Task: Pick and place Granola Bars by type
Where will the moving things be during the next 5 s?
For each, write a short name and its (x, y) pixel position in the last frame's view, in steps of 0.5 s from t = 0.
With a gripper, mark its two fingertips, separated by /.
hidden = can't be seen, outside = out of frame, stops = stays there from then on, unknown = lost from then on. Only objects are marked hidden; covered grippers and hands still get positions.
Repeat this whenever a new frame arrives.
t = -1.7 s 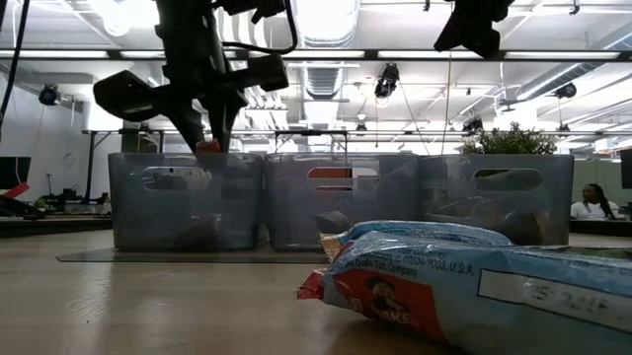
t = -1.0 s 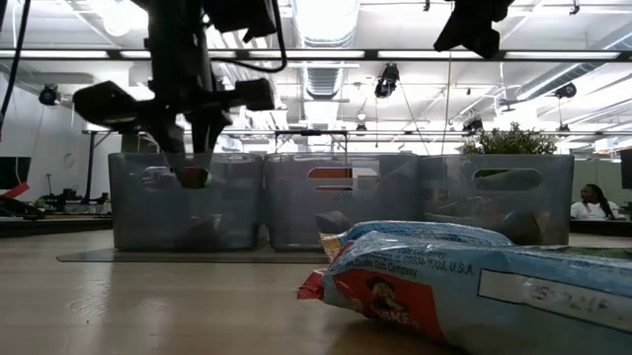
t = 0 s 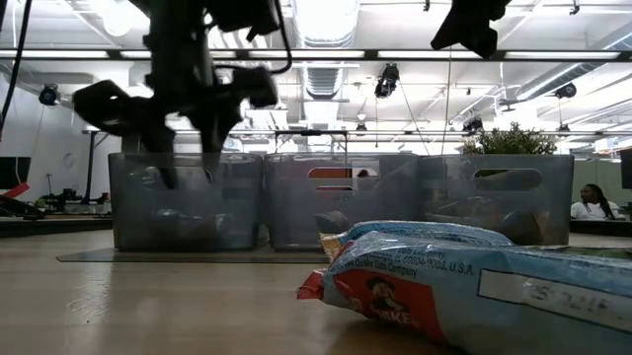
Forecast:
robot's left gripper: (170, 185)/(202, 179) (166, 143)/(194, 140) (185, 136)/(185, 136) (227, 93)/(227, 93) (247, 42)/(247, 42) (242, 33)/(242, 33) (216, 36)/(216, 36) (213, 28)/(213, 28) (213, 26)/(213, 26) (210, 22)/(210, 22) (192, 12)/(192, 12)
robot's right gripper: (432, 47)/(432, 47) (432, 48)/(432, 48) (432, 49)/(432, 49) (431, 49)/(431, 49) (430, 48)/(430, 48) (426, 41)/(426, 41) (412, 60)/(412, 60) (403, 60)/(403, 60) (402, 62)/(402, 62) (396, 52)/(396, 52) (384, 34)/(384, 34)

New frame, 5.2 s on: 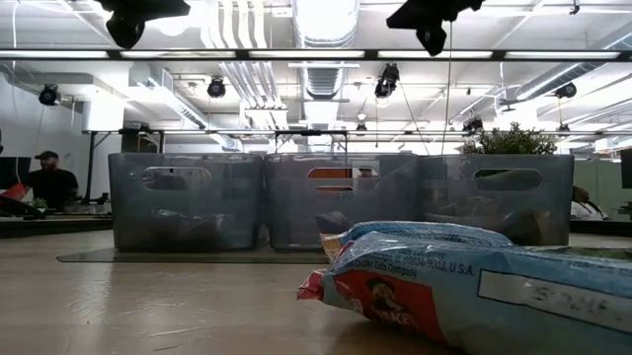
robot's left gripper: (187, 7)/(187, 7) (183, 11)/(183, 11) (183, 12)/(183, 12) (183, 12)/(183, 12) (183, 12)/(183, 12) (182, 12)/(182, 12) (182, 12)/(182, 12) (182, 14)/(182, 14) (180, 20)/(180, 20) stops
robot's right gripper: (387, 24)/(387, 24) (398, 33)/(398, 33) (399, 38)/(399, 38) outside outside outside outside outside (520, 6)/(454, 54) (522, 126)/(456, 148) (534, 216)/(467, 219)

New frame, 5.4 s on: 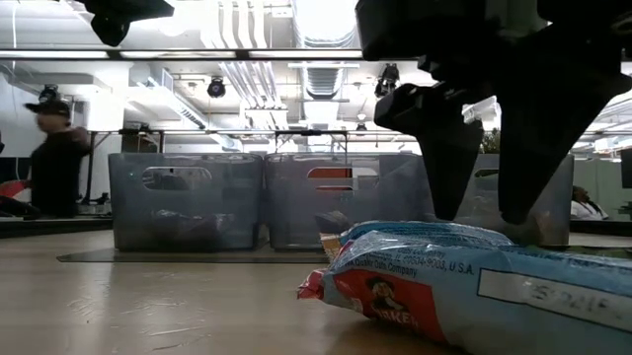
robot's right gripper: (506, 218)/(448, 218) (477, 216)/(426, 216) (460, 213)/(410, 215) (479, 246)/(427, 241) (501, 256)/(441, 247) (482, 207)/(422, 212) (457, 89)/(389, 119) (568, 51)/(444, 95) (553, 74)/(440, 95) (578, 178)/(477, 172) (549, 219)/(472, 203)

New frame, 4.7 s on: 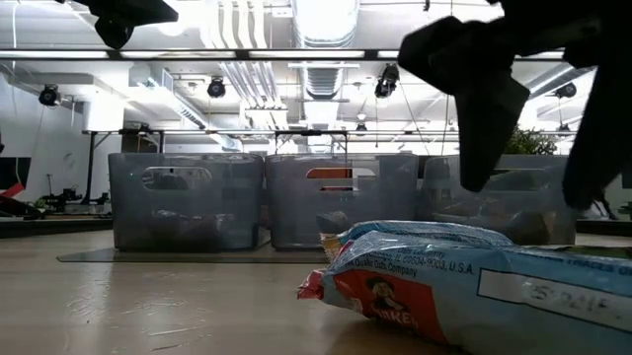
blue and orange granola bar: (434, 252) (434, 252) (434, 252) (435, 252) (436, 252) (436, 252) (436, 252) (435, 250) (434, 249) (434, 249) (431, 218)
robot's right gripper: (565, 204)/(475, 190) (542, 219)/(467, 202) (483, 230)/(432, 213) (507, 257)/(449, 238) (524, 281)/(462, 258) (522, 280)/(460, 257) (512, 280)/(471, 266) (512, 279)/(487, 272) (511, 280)/(490, 274) (506, 273)/(488, 267) (509, 268)/(492, 264)

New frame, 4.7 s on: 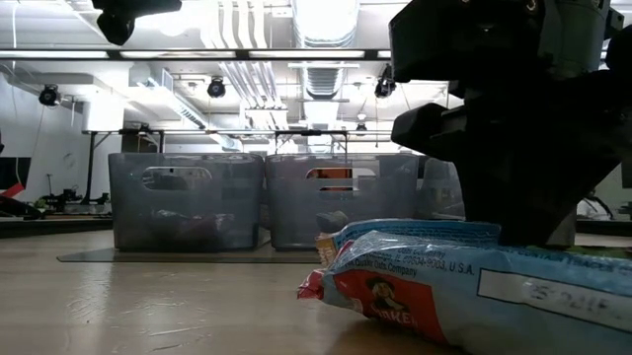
blue and orange granola bar: (433, 249) (430, 198) (430, 108) (441, 48) (466, 87) (461, 120) (475, 151) (490, 162) (489, 209) stops
robot's right gripper: (506, 273)/(489, 268) (505, 240)/(489, 237) (475, 97)/(464, 103) (468, 48)/(469, 54) (484, 81)/(490, 85) (467, 122)/(475, 124) (479, 149)/(488, 149) (486, 159)/(495, 159) (471, 176)/(498, 178) (419, 118)/(432, 125) (399, 107)/(409, 115)

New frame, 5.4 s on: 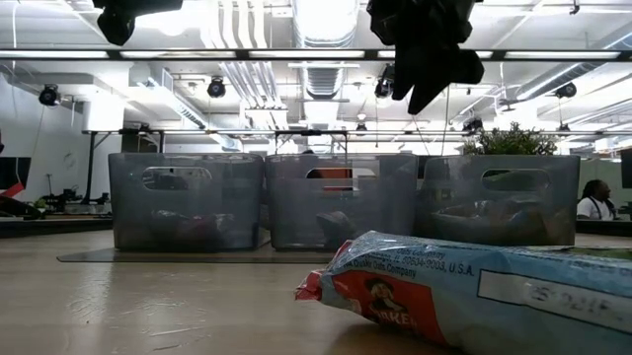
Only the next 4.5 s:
robot's left gripper: (188, 14)/(188, 14) (188, 16)/(188, 12) (188, 15)/(188, 7) (187, 13)/(187, 6) (188, 1)/(188, 1) outside outside outside outside (212, 5)/(212, 2)
robot's right gripper: (398, 100)/(410, 112) (388, 91)/(401, 105) (394, 83)/(400, 92) (392, 50)/(392, 50) (396, 23)/(396, 23) (395, 4)/(395, 4) (396, 4)/(396, 4) (395, 6)/(395, 6) (394, 7)/(394, 7) (391, 11)/(391, 11)

